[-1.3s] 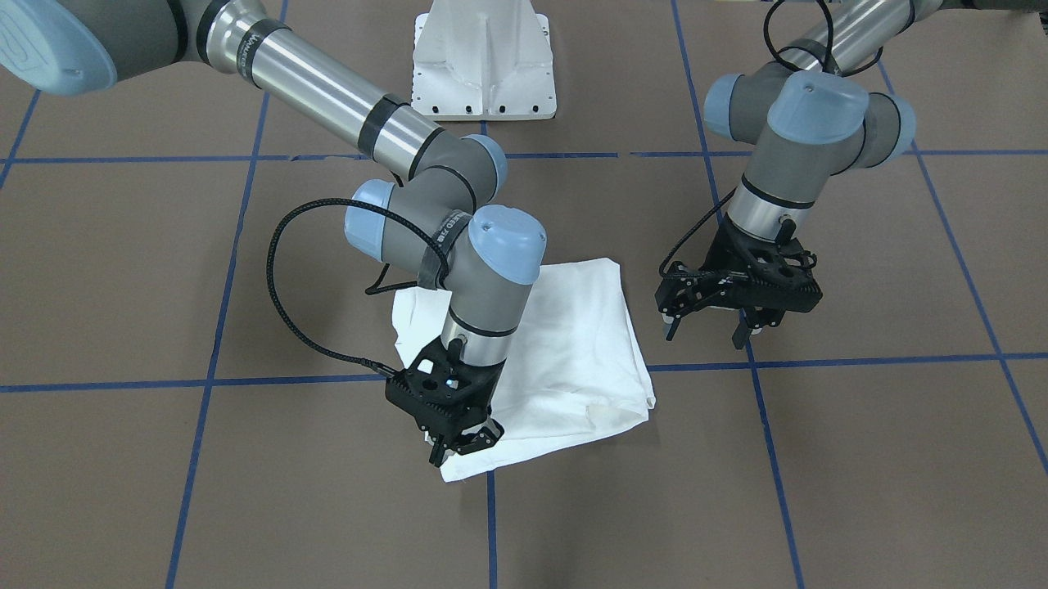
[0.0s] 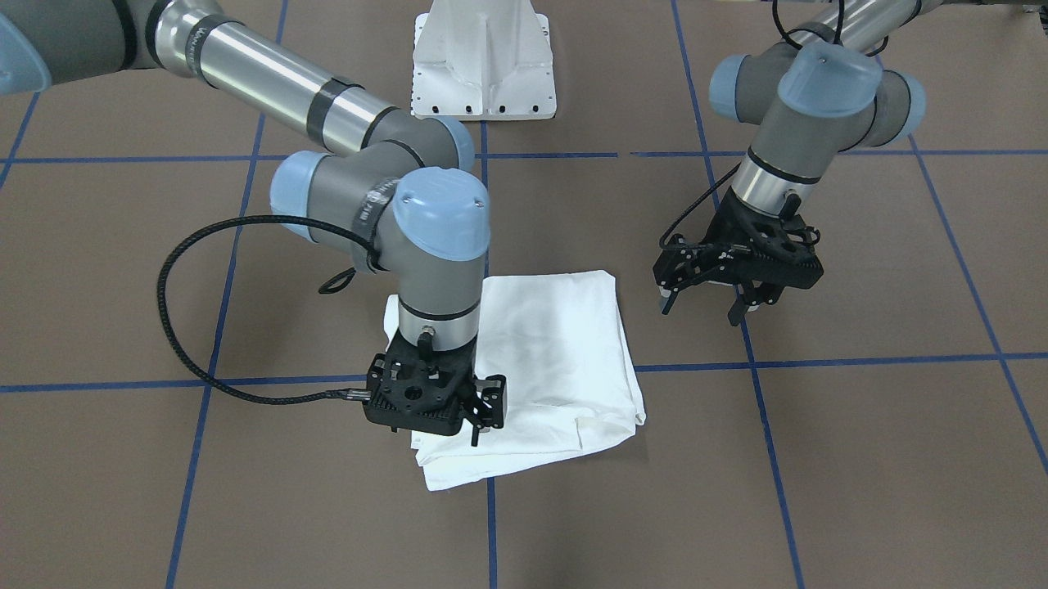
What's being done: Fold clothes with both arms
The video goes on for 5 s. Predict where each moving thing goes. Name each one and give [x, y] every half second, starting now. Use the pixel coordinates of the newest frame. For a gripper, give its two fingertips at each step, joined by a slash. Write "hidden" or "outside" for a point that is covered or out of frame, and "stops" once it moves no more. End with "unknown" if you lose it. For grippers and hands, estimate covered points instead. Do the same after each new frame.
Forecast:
robot's left gripper: [730, 321]/[667, 309] [826, 249]/[756, 232] [1045, 209]/[964, 189] outside outside outside outside outside stops
robot's right gripper: [470, 440]/[398, 427] [306, 378]/[225, 379] [9, 313]/outside outside outside outside outside outside outside outside outside

